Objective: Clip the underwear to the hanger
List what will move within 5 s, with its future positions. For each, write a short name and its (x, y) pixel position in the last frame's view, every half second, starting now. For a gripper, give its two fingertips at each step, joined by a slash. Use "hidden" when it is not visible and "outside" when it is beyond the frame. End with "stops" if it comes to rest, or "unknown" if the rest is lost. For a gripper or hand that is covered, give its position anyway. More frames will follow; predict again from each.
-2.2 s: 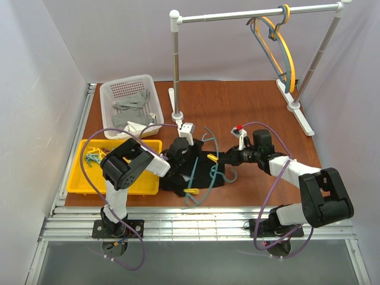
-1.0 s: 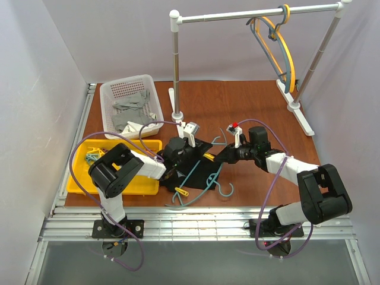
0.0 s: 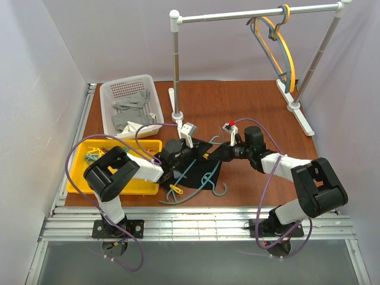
black underwear: (191, 166) (191, 166) (192, 168) (192, 169) (193, 169) (191, 167) (186, 160) (180, 153) (178, 152) (178, 153) (178, 156)
left gripper: (211, 144)/(212, 146) (208, 142)/(209, 145) (198, 144)/(200, 147) (192, 152)/(193, 155) (193, 154)/(195, 156) (190, 150)/(192, 152) (183, 141)/(185, 143) (175, 131)/(178, 133) (172, 130)/(175, 131) (183, 135)/(185, 137) (183, 139)/(185, 141)

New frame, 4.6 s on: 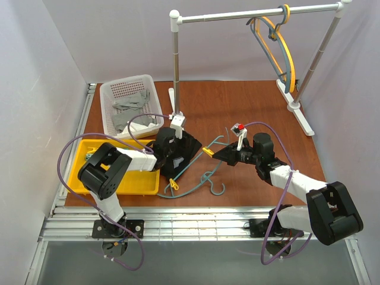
black underwear: (178, 153) (178, 156) (178, 157) (180, 159) (184, 159) (188, 161) (187, 161) (187, 163) (189, 167) (190, 166) (186, 163)
teal hanger: (199, 168) (199, 169) (199, 169) (199, 171) (198, 171) (198, 170) (198, 169) (200, 171) (205, 174) (207, 175) (203, 177)
yellow clothespin: (174, 184) (174, 187) (174, 187) (174, 189) (173, 191) (173, 190) (174, 190) (177, 194) (184, 200) (185, 200) (184, 197)
left gripper: (185, 135)/(187, 138) (183, 140)/(185, 141) (183, 141)/(186, 143) (184, 145)/(187, 151) (184, 147)/(188, 155) (183, 149)/(190, 158) (178, 144)/(188, 152) (178, 149)/(189, 155) (182, 155)/(193, 160) (181, 151)/(192, 155) (180, 148)/(188, 152)

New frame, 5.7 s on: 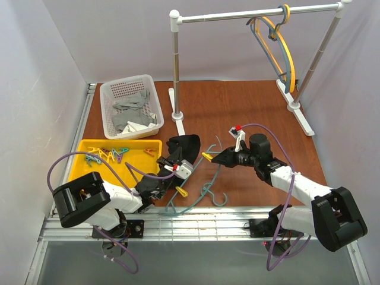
teal hanger: (197, 181) (195, 182) (194, 182) (194, 181) (193, 181) (193, 180) (191, 182) (189, 183) stops
yellow clothespin: (208, 157) (206, 159) (205, 159) (204, 159) (202, 157) (201, 156) (200, 157) (200, 161) (202, 167) stops
left gripper: (179, 147)/(182, 148) (180, 147)/(183, 148) (180, 147)/(183, 148) (180, 146)/(183, 147) (181, 146)/(184, 147) (182, 146)/(185, 147) (182, 146)/(185, 147) (177, 143)/(187, 149) (173, 138)/(194, 151) (186, 174)/(200, 191) (190, 189)/(201, 205)
right gripper: (213, 159)/(211, 162) (211, 161)/(210, 164) (210, 161)/(209, 164) (209, 161)/(208, 164) (207, 159)/(206, 162) (206, 158)/(204, 161) (204, 158)/(203, 162) (203, 159)/(205, 162) (206, 157)/(210, 162) (222, 150)/(218, 156) (230, 149)/(224, 156)

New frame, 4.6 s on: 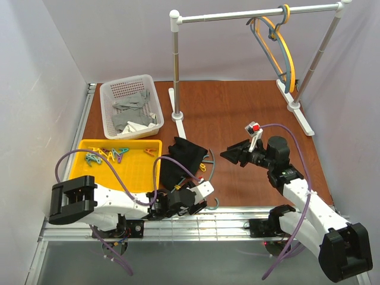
black underwear: (182, 163) (182, 163) (182, 163) (185, 162) (184, 152) (191, 133) (201, 116) (204, 97) (205, 87) (206, 83) (205, 81)
teal hanger: (189, 185) (189, 185) (189, 185) (195, 184) (204, 161) (211, 125) (210, 90) (211, 61) (213, 47) (213, 42) (211, 38)
yellow clothespin: (202, 167) (202, 167) (202, 167) (207, 168) (204, 146) (203, 112) (200, 86) (203, 64) (207, 55) (208, 53) (207, 51)
yellow clothespin: (179, 189) (179, 189) (179, 189) (184, 189) (190, 168) (197, 134) (200, 105) (205, 79) (209, 64) (210, 58) (210, 54)
left gripper: (189, 183)/(202, 202) (190, 191)/(201, 206) (195, 198)/(202, 206) (201, 196)/(205, 201) (210, 175)/(214, 177) (214, 134)/(217, 136) (213, 100)/(215, 103) (216, 69)/(218, 71) (219, 51)/(220, 53) (218, 42)/(219, 45) (216, 37)/(217, 39)
right gripper: (226, 148)/(220, 155) (232, 149)/(225, 156) (231, 152)/(225, 159) (232, 151)/(226, 158) (234, 149)/(228, 157) (236, 149)/(229, 156) stops

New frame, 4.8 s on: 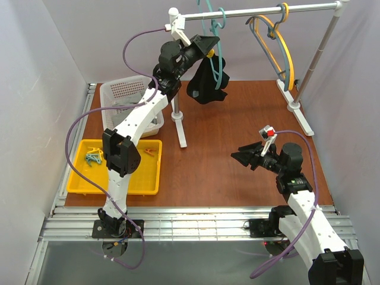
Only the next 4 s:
black underwear: (207, 81) (203, 83) (208, 92) (207, 89) stops
teal hanger: (213, 39) (210, 40) (210, 51) (211, 48) (212, 39) (212, 42) (210, 46) (208, 45) (206, 43)
yellow clothespin: (208, 51) (206, 52) (207, 60) (211, 59) (213, 52) (212, 53) (209, 58) (206, 57) (206, 56)
yellow clothespin: (211, 55) (209, 56) (213, 66) (216, 65) (218, 59) (217, 60) (212, 63) (211, 63) (214, 63)
left gripper: (218, 37)/(219, 40) (214, 37)/(215, 40) (214, 44)/(215, 47) (216, 42)/(217, 45) (216, 35)/(217, 37) (215, 34)/(216, 36) (214, 35)/(216, 38) (199, 48)/(212, 50) (156, 81)/(177, 80)
right gripper: (238, 148)/(231, 155) (238, 148)/(231, 155) (238, 148)/(231, 155) (238, 148)/(231, 155) (239, 148)/(231, 155) (239, 148)/(231, 155) (239, 148)/(231, 155) (240, 147)/(232, 155) (248, 143)/(237, 150)

